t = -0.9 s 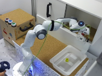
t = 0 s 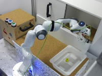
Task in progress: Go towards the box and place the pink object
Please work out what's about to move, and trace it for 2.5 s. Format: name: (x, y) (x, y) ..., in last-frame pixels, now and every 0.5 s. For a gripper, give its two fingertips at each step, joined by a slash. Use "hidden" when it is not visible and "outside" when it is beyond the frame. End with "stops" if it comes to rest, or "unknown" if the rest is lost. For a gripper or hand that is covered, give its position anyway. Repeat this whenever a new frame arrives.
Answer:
gripper: (85, 35)/(83, 34) (83, 37)/(81, 36) (79, 45)/(77, 43) (77, 54)/(75, 53) (75, 59)/(73, 58) (76, 61)/(73, 59)

